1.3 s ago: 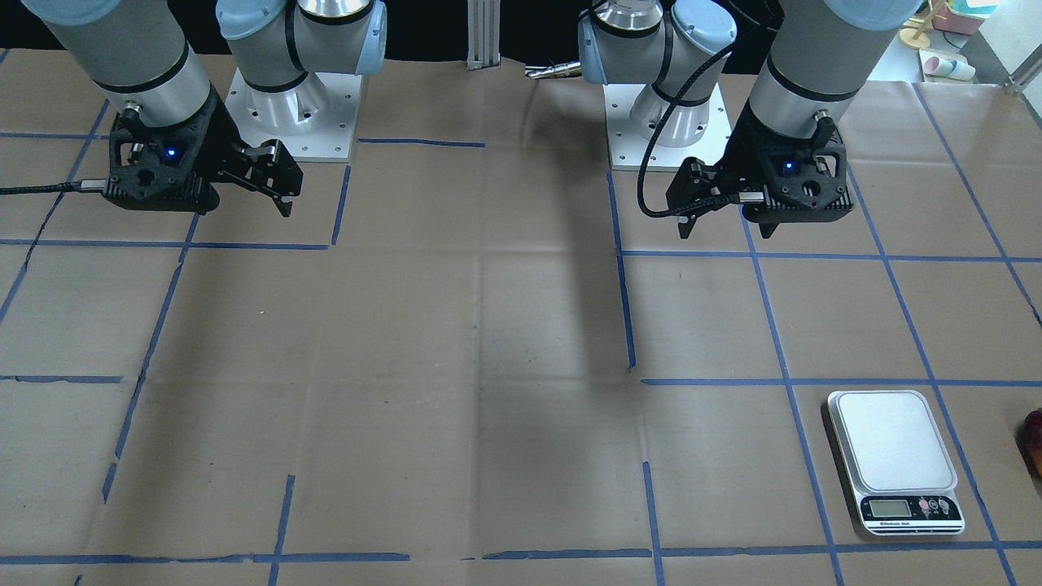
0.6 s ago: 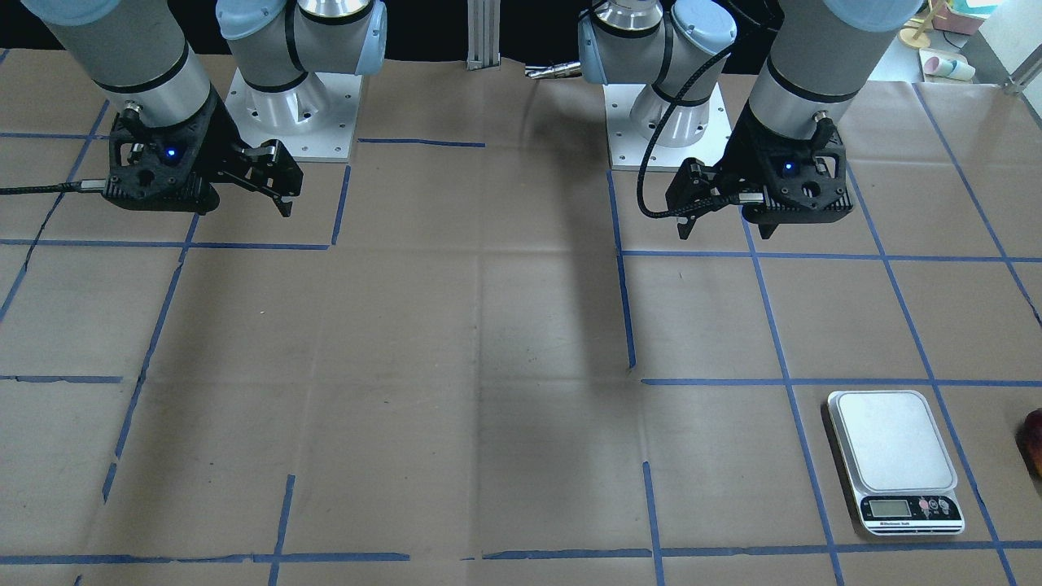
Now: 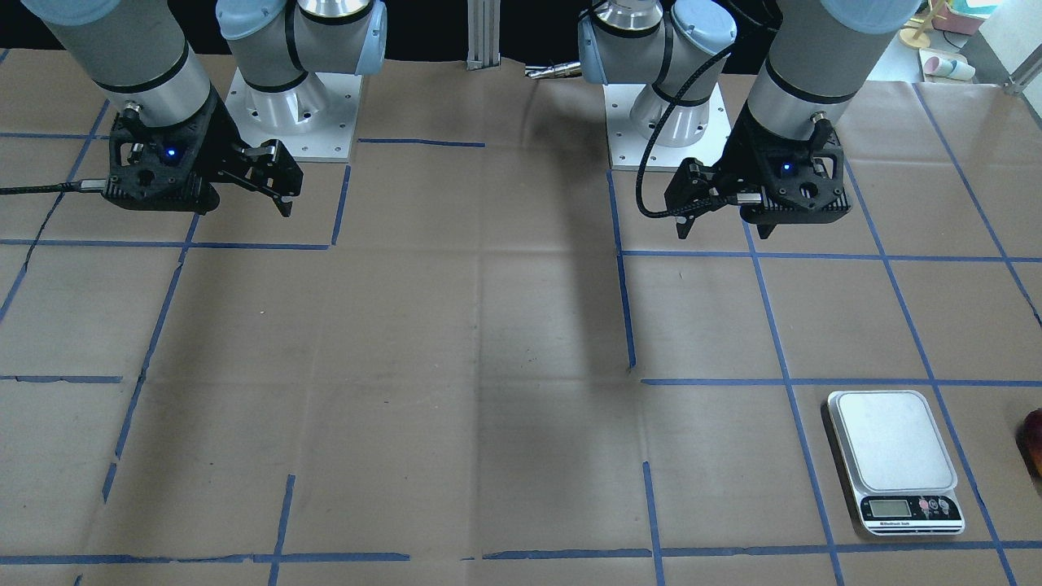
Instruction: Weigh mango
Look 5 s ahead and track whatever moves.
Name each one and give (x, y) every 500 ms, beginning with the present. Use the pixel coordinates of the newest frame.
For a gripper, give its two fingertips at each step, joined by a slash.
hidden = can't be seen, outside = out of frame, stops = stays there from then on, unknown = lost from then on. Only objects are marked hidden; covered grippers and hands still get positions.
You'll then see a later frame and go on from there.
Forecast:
red-yellow mango: (1040, 444) (1040, 444) (1040, 444) (1040, 444) (1040, 444) (1040, 444) (1040, 444) (1040, 444) (1040, 443) (1014, 451) (974, 457)
robot's left gripper: (756, 233)/(683, 232) (797, 248)/(725, 246) (925, 307)/(858, 305) (1040, 366)/(973, 364) outside/(1037, 410) outside/(1040, 447) outside/(1038, 453) outside/(1026, 451) outside/(1023, 445) outside/(1014, 439) (969, 454)/(931, 443)

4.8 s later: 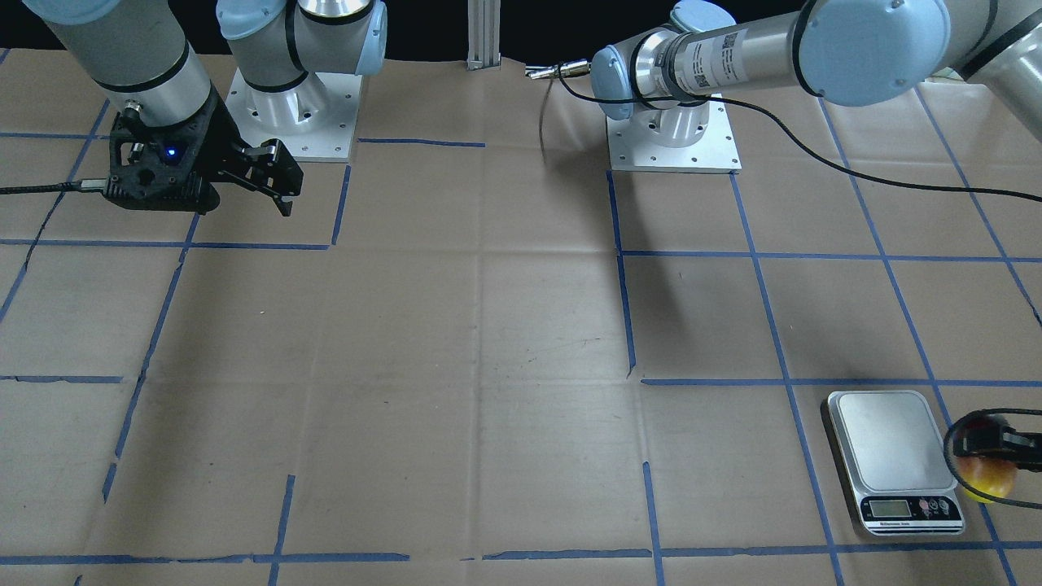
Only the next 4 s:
red-yellow mango: (985, 459) (959, 453) (933, 447) (912, 443) stops
robot's left gripper: (1009, 459)/(971, 448) (937, 446)/(899, 436) (919, 443)/(882, 434) (936, 447)/(883, 434) (963, 418)/(895, 407) (845, 304)/(768, 307) (744, 229)/(671, 228) (730, 209)/(659, 207) (726, 215)/(657, 212)

